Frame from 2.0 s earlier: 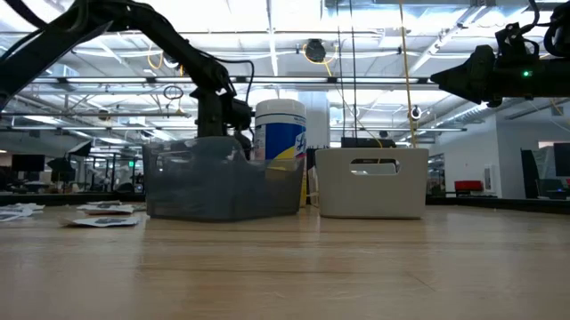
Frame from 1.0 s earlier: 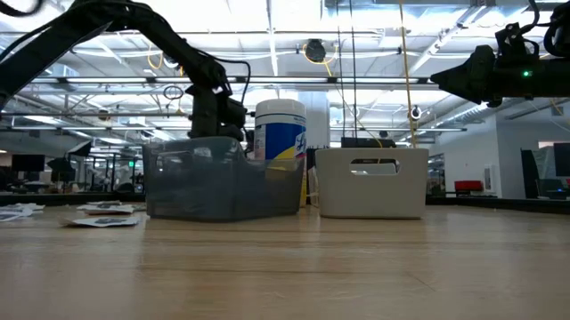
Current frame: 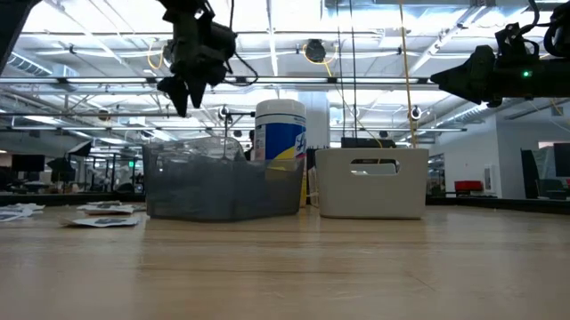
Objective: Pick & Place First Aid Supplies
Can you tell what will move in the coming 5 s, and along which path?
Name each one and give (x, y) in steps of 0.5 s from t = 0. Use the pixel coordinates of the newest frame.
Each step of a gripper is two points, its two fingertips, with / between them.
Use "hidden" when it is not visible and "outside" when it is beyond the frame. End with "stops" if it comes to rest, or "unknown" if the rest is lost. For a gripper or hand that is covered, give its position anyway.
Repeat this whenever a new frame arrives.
robot's left gripper: (180, 117)/(193, 108) (159, 100)/(167, 87) (85, 51)/(76, 21) outside outside outside outside outside outside outside outside

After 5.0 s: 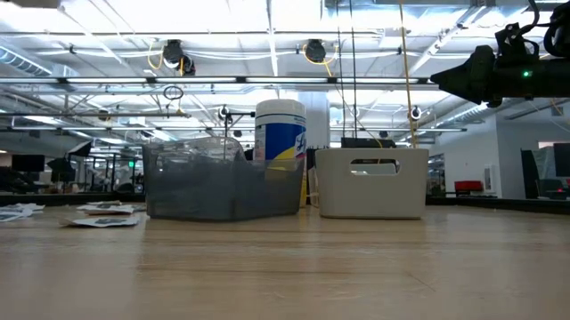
small white packet: hidden hidden (155, 92) (176, 139) (196, 148) hidden hidden hidden hidden hidden hidden
robot's left gripper: outside (46, 18)/(46, 17) (161, 100)/(162, 100) (182, 145)/(182, 145) (200, 152)/(200, 152) (199, 178)/(199, 178) (203, 186)/(208, 186) (201, 168)/(221, 165) (209, 130)/(228, 122) (192, 120)/(214, 112) (113, 98)/(141, 87)

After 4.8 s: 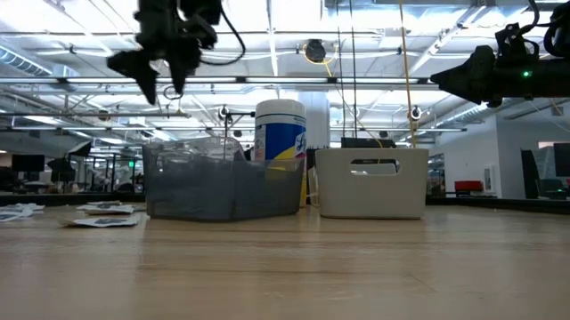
robot's left gripper: (155, 106)/(181, 96) (21, 91)/(52, 80) outside outside outside outside outside outside outside outside (66, 103)/(66, 103)

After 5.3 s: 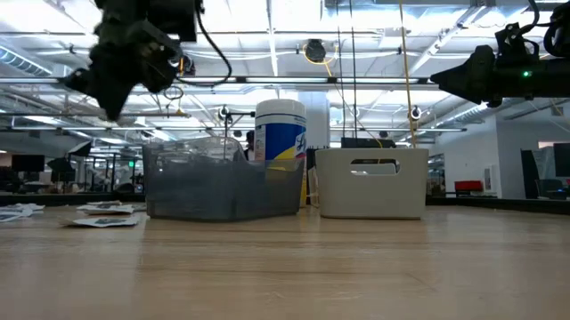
small white packet: (118, 120) (159, 140) hidden hidden hidden hidden hidden hidden hidden hidden hidden
robot's left gripper: (109, 121)/(110, 121) (153, 139)/(153, 139) (187, 150)/(187, 150) (198, 155)/(198, 155) (201, 180)/(201, 180) (196, 182)/(206, 180) (195, 181)/(214, 177) (196, 175)/(199, 180) (196, 157)/(206, 161) (183, 143)/(198, 142) (113, 138)/(140, 131)

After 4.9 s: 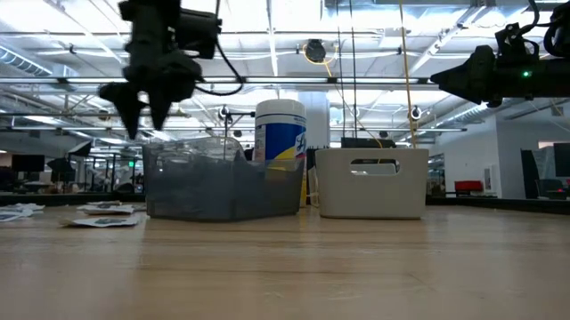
robot's left gripper: (132, 140)/(156, 133) (22, 132)/(61, 127) outside outside outside outside outside outside outside outside (94, 134)/(95, 133)

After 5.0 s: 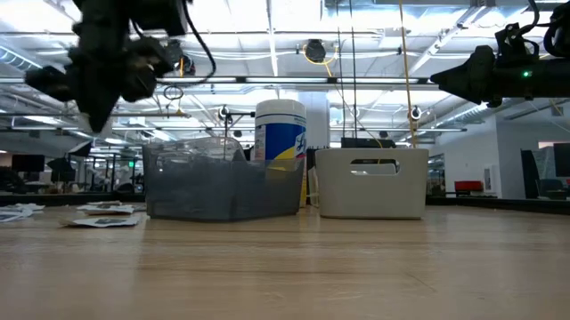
small white packet: (94, 125) (145, 143) (190, 150) hidden hidden hidden hidden hidden hidden hidden hidden
robot's left gripper: (94, 134)/(95, 133) (143, 149)/(143, 149) (190, 151)/(190, 151) (200, 161)/(200, 161) (204, 183)/(204, 182) (200, 183)/(215, 180) (198, 167)/(218, 162) (188, 146)/(209, 140) (144, 137)/(169, 132) (65, 129)/(99, 123) outside/(40, 107)

